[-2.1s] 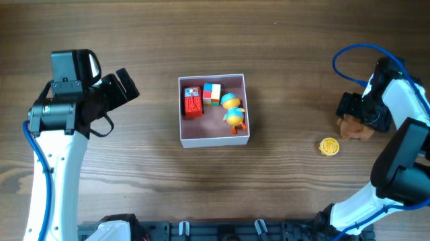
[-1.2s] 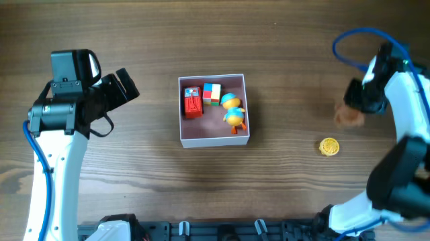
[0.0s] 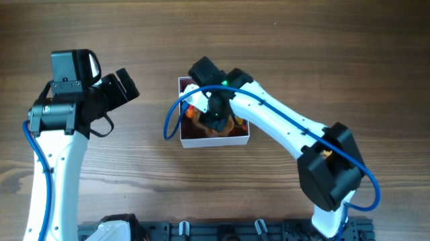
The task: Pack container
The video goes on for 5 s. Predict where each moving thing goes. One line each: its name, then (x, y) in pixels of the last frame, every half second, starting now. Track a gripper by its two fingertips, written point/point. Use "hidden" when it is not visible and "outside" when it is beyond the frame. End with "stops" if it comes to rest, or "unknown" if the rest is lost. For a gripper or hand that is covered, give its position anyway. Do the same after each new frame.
robot's right gripper: (210, 122)/(212, 118) (208, 130)/(215, 116) (208, 124)/(218, 102) (206, 119)/(213, 103) (208, 128)/(217, 112) (206, 129)/(216, 122) (213, 123)/(214, 123) (235, 117)/(235, 116) (239, 116)/(240, 116) (236, 129)/(240, 115) (225, 125)/(232, 104)

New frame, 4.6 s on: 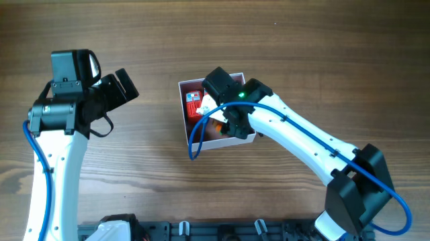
robot's right gripper: (235, 130)/(240, 112) (223, 124)/(230, 103) (209, 120)/(217, 97) (211, 116)/(212, 116) (311, 74)/(329, 78) (323, 123)/(346, 146) (317, 130)/(339, 152) (321, 134)/(339, 151) (322, 140)/(336, 154) (323, 143)/(334, 153) (320, 130)/(332, 139)

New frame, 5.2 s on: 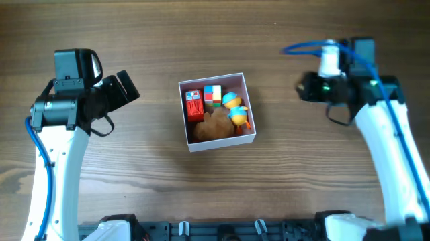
brown plush toy: (214, 125) (214, 125) (214, 125) (214, 125) (214, 125) (214, 125) (214, 125) (209, 125) (205, 125) stops
robot's left gripper: (99, 103)/(132, 86) (99, 103)/(132, 86) (99, 103)/(132, 87) (99, 103)/(132, 87) (99, 103)/(132, 87) (100, 104)/(132, 88) (100, 104)/(132, 88) (100, 104)/(132, 88) (97, 96)/(130, 80) (101, 94)/(137, 83) (111, 147)/(147, 142)
robot's right gripper: (296, 85)/(312, 85) (224, 108)/(236, 99) (228, 109)/(241, 101) (227, 110)/(242, 100) (226, 106)/(245, 96) (319, 76)/(353, 90) (281, 124)/(282, 124) (250, 134)/(250, 134) (253, 102)/(271, 100) (314, 73)/(349, 78) (321, 136)/(356, 143)

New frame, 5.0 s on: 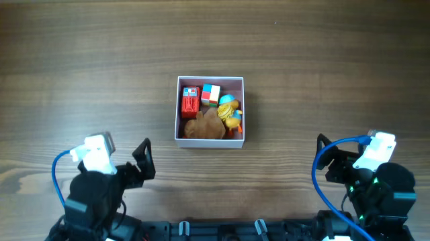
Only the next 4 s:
robot's left gripper: (111, 146)/(148, 141) (108, 148)/(144, 142) (108, 148)/(144, 142) (108, 148)/(145, 142) (108, 148)/(145, 142) (108, 148)/(145, 142) (93, 147)/(126, 135) (106, 131)/(139, 125) (107, 131)/(140, 125)
robot's right gripper: (321, 136)/(357, 143) (326, 130)/(348, 149) (325, 139)/(358, 149) (310, 122)/(351, 114) (299, 127)/(334, 120) stops

